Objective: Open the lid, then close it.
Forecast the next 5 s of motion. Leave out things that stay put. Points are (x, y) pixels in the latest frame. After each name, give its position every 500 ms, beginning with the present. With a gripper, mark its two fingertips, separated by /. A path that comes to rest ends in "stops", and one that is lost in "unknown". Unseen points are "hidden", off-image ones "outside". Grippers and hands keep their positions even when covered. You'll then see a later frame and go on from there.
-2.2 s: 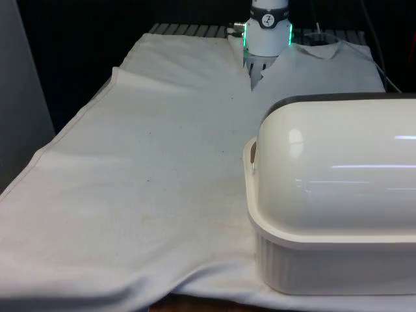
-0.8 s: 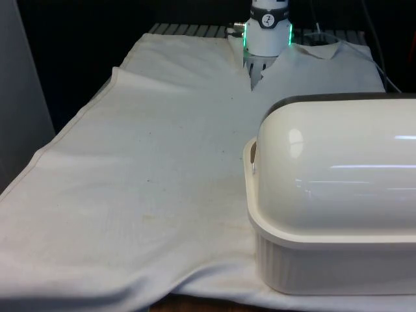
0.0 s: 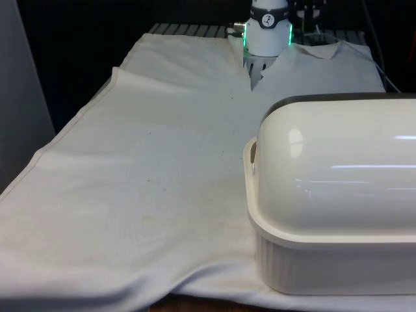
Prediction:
gray lid with copper handle: (338, 120) (338, 120) (338, 120) (338, 120) (338, 120) (338, 120) (338, 120) (338, 119) (339, 118) (340, 115) (339, 110)
black robot gripper: (306, 31)/(311, 31) (319, 54)/(324, 54) (322, 73)/(328, 73) (319, 90)/(325, 90) (323, 101)/(329, 101) (333, 112)/(338, 112) (345, 121)/(350, 121) (350, 123)/(355, 123) (355, 115)/(360, 115) (362, 105)/(368, 105) (371, 97)/(377, 96)

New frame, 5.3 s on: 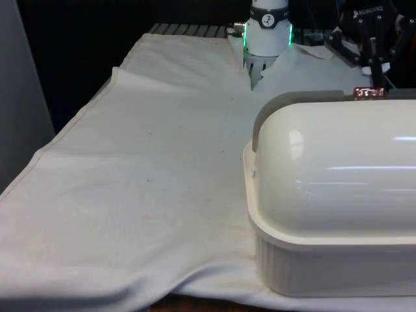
black robot gripper: (377, 92)/(383, 91) (387, 90)/(393, 89) (393, 80)/(398, 79) (395, 75)/(402, 73) (399, 60)/(406, 59) (394, 61)/(400, 60) (386, 68)/(392, 67) (383, 78)/(389, 77) (386, 85)/(392, 84) (395, 90)/(401, 90) (396, 92)/(402, 91)

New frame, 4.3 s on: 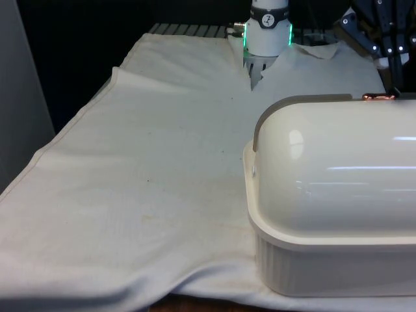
black robot gripper: (395, 90)/(400, 89) (396, 91)/(401, 91) (397, 93)/(403, 92) (399, 96)/(405, 95) (402, 99)/(408, 99) (399, 104)/(405, 104) (391, 107)/(396, 107) (361, 108)/(366, 108) (331, 109)/(336, 109) (303, 109)/(308, 109) (286, 106)/(291, 106)

